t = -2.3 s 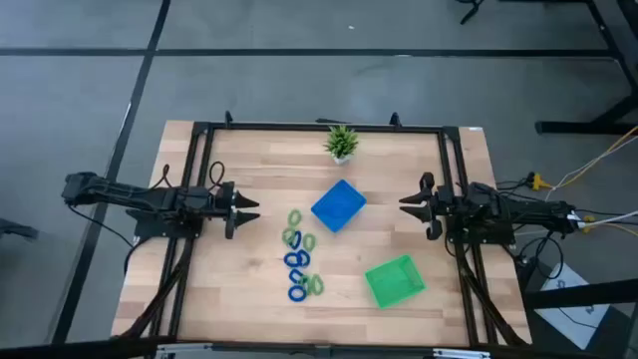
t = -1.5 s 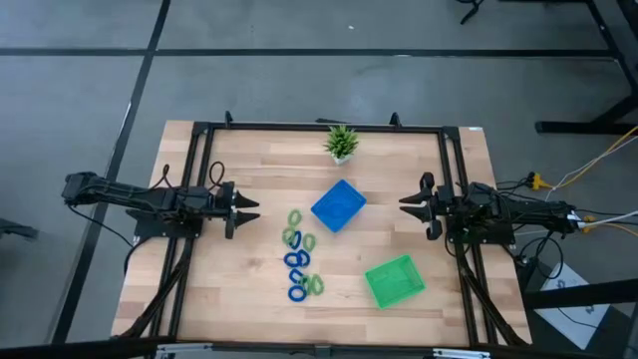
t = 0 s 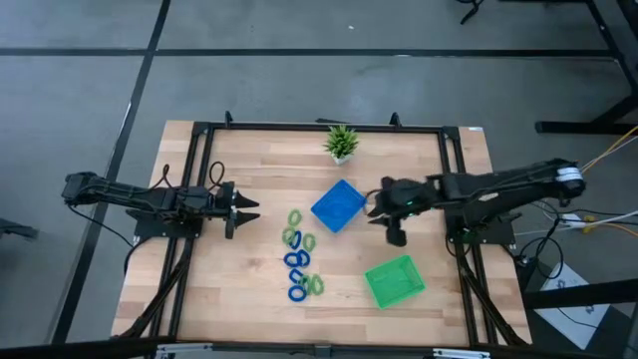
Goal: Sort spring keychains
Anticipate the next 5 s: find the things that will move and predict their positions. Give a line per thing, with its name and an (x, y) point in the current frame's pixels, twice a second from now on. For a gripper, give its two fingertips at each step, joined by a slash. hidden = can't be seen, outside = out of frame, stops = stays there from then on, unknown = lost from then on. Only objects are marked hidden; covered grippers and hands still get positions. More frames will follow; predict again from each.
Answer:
robot's right gripper: (368, 224)/(367, 218) (341, 263)/(339, 257) (327, 292)/(324, 286) (327, 293)/(323, 287) (327, 293)/(322, 288) (324, 295)/(319, 291) (324, 293)/(319, 288) (324, 295)/(320, 290) (328, 299)/(324, 294) (326, 290)/(326, 289) (326, 286)/(326, 286)

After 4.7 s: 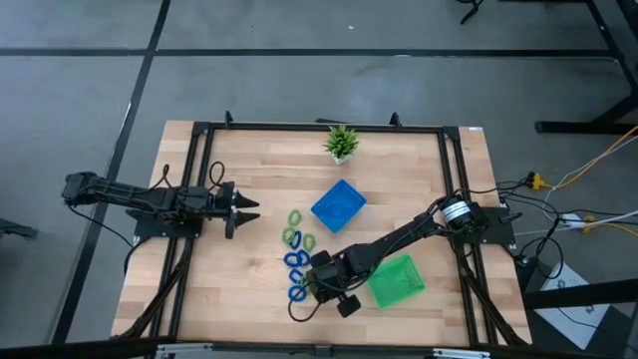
green spring keychain: hidden hidden hidden hidden hidden hidden hidden (407, 264) (404, 269) (403, 274) (403, 279)
robot's right gripper: (326, 289)/(326, 288) (325, 287)/(325, 287) (323, 284)/(323, 284) (357, 289)/(357, 289) (368, 290)/(368, 290) (380, 276)/(380, 276) (405, 268)/(405, 268) (410, 268)/(410, 268) (406, 271)/(406, 271) (405, 275)/(405, 275) (406, 280)/(406, 279)

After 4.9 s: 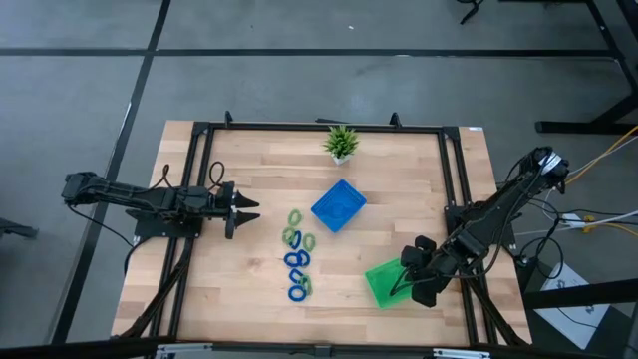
robot's left gripper: (260, 206)/(260, 216) (260, 206)/(260, 216) (260, 206)/(260, 216) (260, 206)/(260, 216) (260, 206)/(260, 216) (260, 206)/(260, 216) (260, 206)/(260, 216) (260, 208)/(260, 217) (260, 209)/(260, 218) (261, 209)/(260, 220) (275, 204)/(276, 215)
robot's right gripper: (406, 280)/(406, 280) (405, 280)/(406, 278) (405, 283)/(406, 275) (405, 284)/(405, 275) (396, 283)/(397, 274) (365, 265)/(366, 256) (352, 248)/(353, 239) (350, 242)/(352, 234) stops

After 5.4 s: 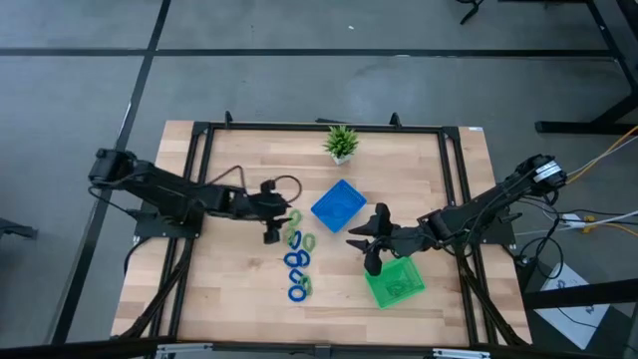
green spring keychain: (294, 217) (294, 217) (294, 218) (292, 222) (294, 220) (298, 217) (309, 212) (316, 210) (319, 209) (322, 210) (325, 214)
robot's left gripper: (292, 208)/(293, 219) (291, 205)/(292, 215) (293, 209)/(294, 219) (289, 217)/(290, 223) (289, 220)/(289, 220) (293, 209)/(293, 209) (306, 207)/(306, 207) (310, 206)/(310, 206) (314, 207)/(314, 207) (316, 206)/(317, 208) (312, 201)/(315, 210)
robot's right gripper: (347, 241)/(349, 232) (346, 242)/(349, 233) (346, 242)/(349, 233) (346, 242)/(349, 233) (345, 242)/(348, 234) (341, 237)/(344, 229) (330, 223)/(334, 217) (324, 220)/(327, 213) (322, 213)/(326, 206) (324, 211)/(324, 209) (326, 218)/(326, 217)

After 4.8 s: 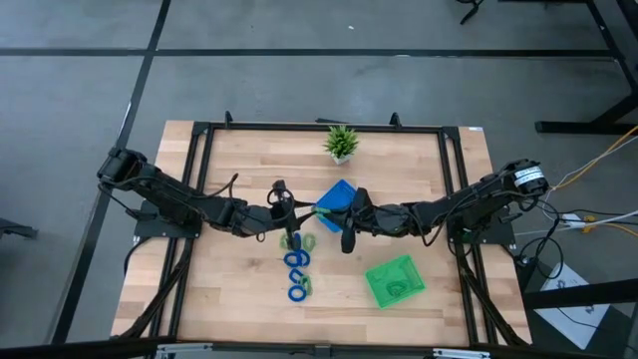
green spring keychain: (322, 210) (330, 219) (348, 239) (366, 262) (386, 273) (390, 273) (394, 275) stops
robot's left gripper: (315, 205)/(317, 211) (309, 203)/(313, 214) (305, 214)/(306, 223) (300, 226)/(300, 234) (300, 226)/(300, 235) (300, 226)/(300, 234) (300, 225)/(300, 234) (301, 221)/(301, 230) (296, 219)/(297, 228) (280, 219)/(282, 228) (279, 222)/(280, 230)
robot's right gripper: (324, 215)/(325, 213) (333, 220)/(333, 218) (352, 239)/(352, 238) (371, 263)/(371, 262) (392, 272)/(392, 271) (395, 269)/(395, 268) (398, 273)/(398, 272) (403, 280)/(403, 279) (396, 275)/(400, 269) (377, 269)/(381, 261) (346, 253)/(348, 241)

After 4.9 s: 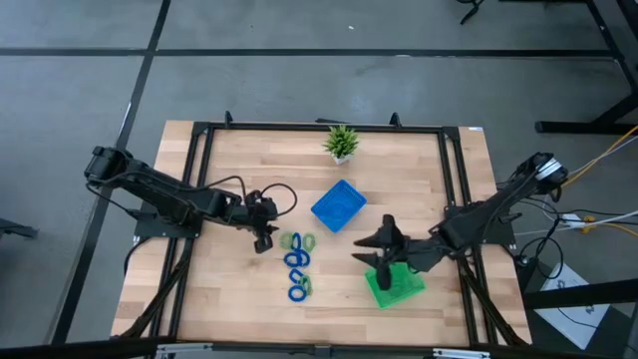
green spring keychain: (286, 240) (286, 240) (285, 240) (285, 239) (285, 239) (297, 231) (308, 223) (313, 215) (317, 216) (318, 221) (320, 227)
robot's left gripper: (276, 221)/(278, 228) (284, 231)/(285, 239) (285, 230)/(285, 237) (285, 231)/(286, 235) (285, 231)/(285, 231) (298, 226)/(298, 226) (308, 217)/(308, 217) (312, 209)/(312, 209) (316, 212)/(317, 212) (319, 218)/(319, 219) (316, 229)/(317, 232)
robot's right gripper: (352, 255)/(354, 244) (333, 250)/(336, 240) (332, 250)/(335, 240) (332, 251)/(335, 240) (332, 250)/(335, 240) (330, 242)/(334, 232) (326, 235)/(330, 227) (321, 234)/(325, 225) (319, 223)/(324, 215) (321, 220)/(322, 218) (322, 225)/(323, 223)

